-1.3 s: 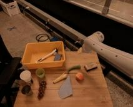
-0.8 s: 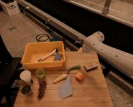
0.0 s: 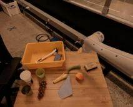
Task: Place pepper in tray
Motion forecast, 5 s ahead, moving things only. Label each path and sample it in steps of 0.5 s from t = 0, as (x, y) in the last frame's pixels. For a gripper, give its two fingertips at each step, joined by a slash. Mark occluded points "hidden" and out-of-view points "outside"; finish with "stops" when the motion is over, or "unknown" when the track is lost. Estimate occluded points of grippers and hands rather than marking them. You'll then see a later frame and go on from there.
robot's right gripper: (79, 53)/(91, 53) (79, 53)/(91, 53) (79, 53)/(91, 53) (76, 56)/(88, 54) (74, 65)/(83, 59) (74, 70)/(79, 62) (74, 68)/(80, 61) (75, 69)/(80, 62) (73, 70)/(78, 65) (75, 69)/(76, 67) (76, 68)/(76, 68)

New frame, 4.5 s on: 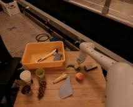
green chili pepper: (74, 67) (74, 66) (75, 66) (81, 59) (84, 50) (77, 43) (65, 41) (57, 44) (58, 48) (59, 54) (58, 58)
orange plastic tray: (44, 55) (44, 55) (44, 55) (44, 55) (44, 55) (44, 55) (44, 55) (44, 55) (45, 55) (47, 55) (48, 55)
white dish brush: (47, 56) (47, 56) (47, 56) (47, 56) (47, 56) (47, 56) (47, 56) (47, 56) (49, 56) (50, 56) (51, 56)
blue-grey scrubber: (57, 57) (57, 57) (57, 57) (57, 57) (57, 57) (57, 57) (57, 57) (57, 57) (59, 57) (60, 57) (61, 56)
robot's right gripper: (75, 69)/(76, 67) (76, 68)/(76, 68) (76, 68)/(77, 67) (82, 60)/(83, 60) (87, 51)/(88, 51) (79, 44)/(80, 44) (68, 42)/(68, 42) (58, 45)/(59, 44) (58, 52)/(61, 49) (59, 55)/(65, 49) (58, 55)/(64, 49)

